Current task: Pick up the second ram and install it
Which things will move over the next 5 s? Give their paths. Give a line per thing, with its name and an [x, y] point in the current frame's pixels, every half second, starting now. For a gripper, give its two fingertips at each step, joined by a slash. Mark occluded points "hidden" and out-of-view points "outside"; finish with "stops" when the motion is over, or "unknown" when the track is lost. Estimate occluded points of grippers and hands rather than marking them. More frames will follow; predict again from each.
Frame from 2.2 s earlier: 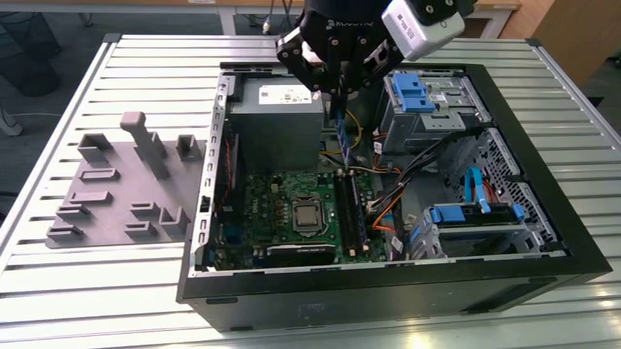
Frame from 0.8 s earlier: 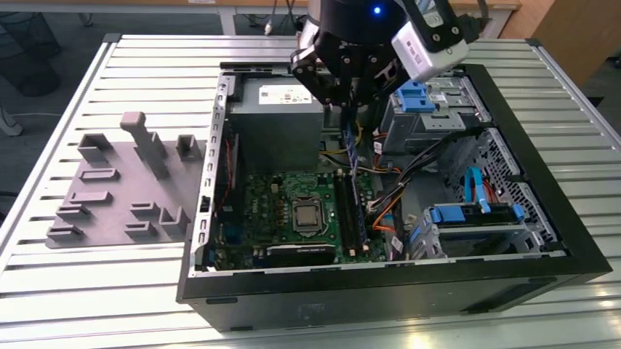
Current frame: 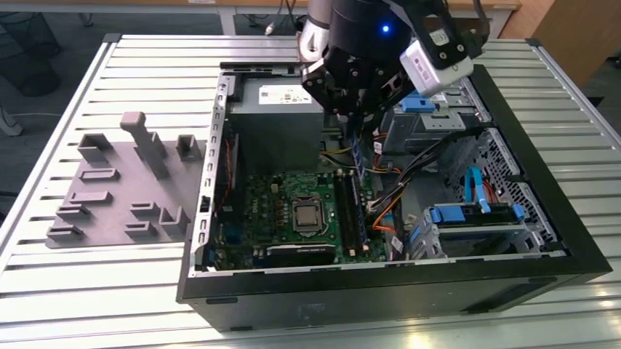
blue RAM stick: [358, 159] [357, 162] [356, 166] [355, 169] [355, 172] [354, 174] [353, 179] [354, 184] [354, 188] [354, 192] [353, 196]
gripper: [352, 141]/[349, 141] [351, 143]/[349, 143] [351, 145]/[348, 145] [350, 149]/[347, 149] [349, 153]/[346, 153] [348, 153]/[345, 153] [347, 157]/[344, 157] [347, 161]/[344, 161] [350, 165]/[347, 165] [349, 169]/[346, 169] [348, 175]/[345, 175]

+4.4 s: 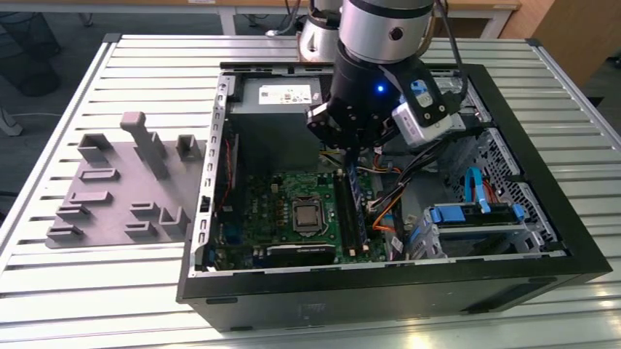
blue RAM stick: [354, 191] [353, 195] [352, 199] [351, 201] [351, 204] [350, 205] [350, 206] [350, 207] [350, 208] stops
gripper: [349, 168]/[346, 168] [348, 174]/[345, 174] [347, 178]/[345, 178] [347, 181]/[344, 181] [346, 185]/[344, 185] [345, 188]/[343, 188] [345, 190]/[343, 190] [345, 190]/[343, 190] [346, 191]/[343, 191] [346, 194]/[343, 194] [345, 197]/[343, 197]

